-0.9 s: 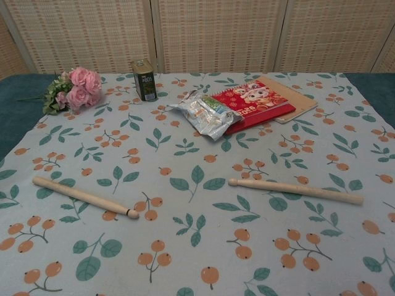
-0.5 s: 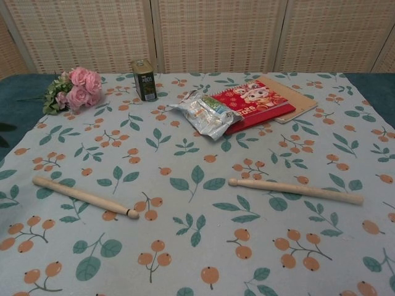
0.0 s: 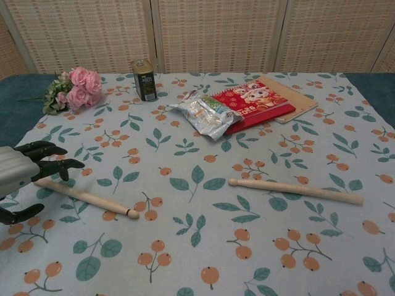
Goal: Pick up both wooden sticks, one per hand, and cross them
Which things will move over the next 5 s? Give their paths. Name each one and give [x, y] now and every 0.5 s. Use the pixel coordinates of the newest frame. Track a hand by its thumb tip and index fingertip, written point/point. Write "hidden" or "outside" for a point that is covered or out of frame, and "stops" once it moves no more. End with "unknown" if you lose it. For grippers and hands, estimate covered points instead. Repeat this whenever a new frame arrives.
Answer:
wooden drumstick with black band: [86, 197] [86, 197] [85, 200] [87, 192] [79, 181] [76, 161] [74, 157] [71, 156] [68, 155] [66, 155] [65, 151]
left robot hand: [43, 206]/[84, 166] [49, 200]/[76, 179] [51, 201]/[70, 187] [51, 200]/[64, 188] [48, 192]/[58, 179] [47, 173]/[56, 160] [45, 169]/[54, 156] [41, 168]/[51, 155] [39, 168]/[49, 155] [37, 167]/[47, 155] [37, 164]/[46, 152]
right robot hand: outside outside outside outside outside outside [353, 196]/[329, 164] [328, 204]/[314, 183] [324, 206]/[314, 189] [321, 206]/[315, 192] [322, 198]/[316, 185]

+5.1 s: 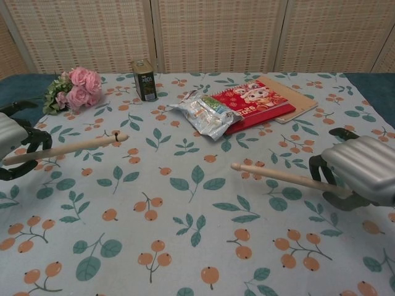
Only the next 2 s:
wooden drumstick with black band: [65, 149] [85, 125] [142, 104] [163, 100] [164, 107]
plain wooden drumstick: [297, 179] [263, 154] [209, 123] [206, 107] [217, 104]
left robot hand: [36, 162]/[46, 150] [58, 140]/[65, 127] [111, 126]/[117, 112] [129, 128]/[135, 113] [128, 134]/[135, 119]
right robot hand: [323, 194]/[317, 181] [292, 175]/[286, 159] [246, 151]/[241, 133] [242, 137]/[238, 120] [251, 134]/[248, 118]

